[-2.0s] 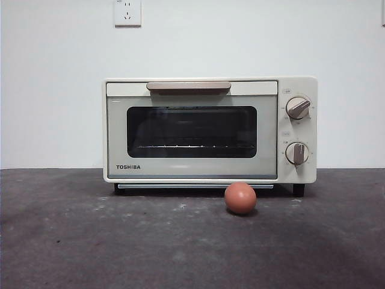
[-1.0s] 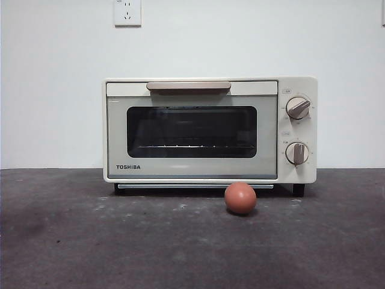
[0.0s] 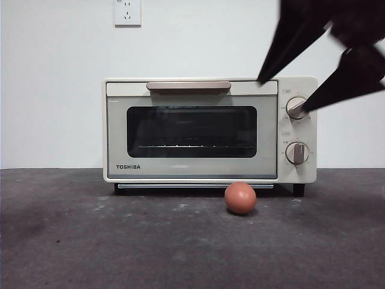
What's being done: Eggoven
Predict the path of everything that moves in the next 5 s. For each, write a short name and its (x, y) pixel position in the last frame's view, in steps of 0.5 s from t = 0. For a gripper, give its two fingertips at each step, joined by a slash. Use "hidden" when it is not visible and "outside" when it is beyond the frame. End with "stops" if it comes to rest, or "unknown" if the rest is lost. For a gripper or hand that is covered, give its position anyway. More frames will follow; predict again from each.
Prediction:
brown egg: (240, 198) (240, 198) (240, 198) (244, 198) (246, 198) (267, 82) (308, 5) hidden hidden hidden hidden
left gripper: outside outside outside outside outside (46, 10)/(48, 5) (127, 33)/(129, 30) (165, 60)/(167, 57) (180, 78)/(182, 76) (185, 83)/(187, 80) (206, 97)/(209, 94)
right gripper: (259, 83)/(303, 110) (223, 151)/(271, 163) (209, 187)/(257, 191) (220, 203)/(258, 203) (225, 209)/(258, 207) (240, 91)/(277, 95) (278, 9)/(308, 24) outside outside outside outside

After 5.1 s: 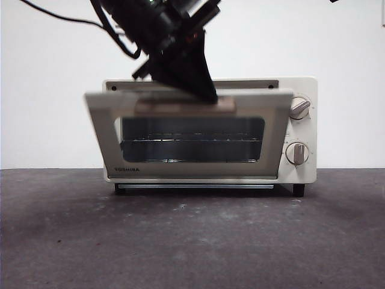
brown egg: hidden (324, 2) (271, 49) (245, 111) (241, 135) (239, 137) (238, 138) stops
toaster oven door: (190, 134) (188, 191) (188, 189) stops
left gripper: (214, 103)/(217, 100) (186, 59)/(190, 55) (96, 31)/(99, 27) (51, 60)/(54, 55) (47, 64)/(51, 59) (48, 63)/(52, 58) (50, 62)/(53, 57) (52, 61)/(56, 57) (59, 62)/(63, 57) (74, 150)/(77, 145) (82, 195)/(84, 191)
right gripper: outside (298, 1)/(325, 11) (245, 54)/(274, 64) (222, 117)/(254, 122) (221, 140)/(251, 143) (220, 142)/(250, 146) (218, 140)/(249, 146) (217, 138)/(251, 145) (221, 73)/(251, 86) outside outside

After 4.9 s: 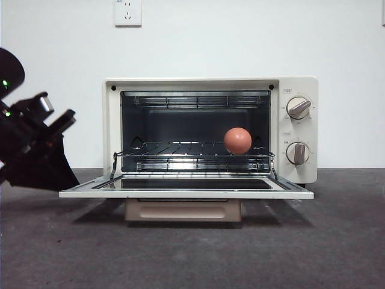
brown egg: (238, 141) (239, 140) (236, 130) (231, 135) stops
toaster oven door: (188, 188) (190, 186) (192, 145) (192, 130) stops
left gripper: (79, 192)/(81, 188) (93, 206)/(96, 201) (105, 161)/(106, 157) (117, 107)/(118, 105) (114, 68)/(115, 65) (77, 37)/(79, 33) (28, 15)/(31, 11) (20, 12)/(24, 7) (20, 12)/(24, 7) outside outside
right gripper: outside outside outside outside outside (328, 4)/(331, 8) (306, 8)/(313, 14) (301, 8)/(308, 15) (297, 2)/(303, 8) stops

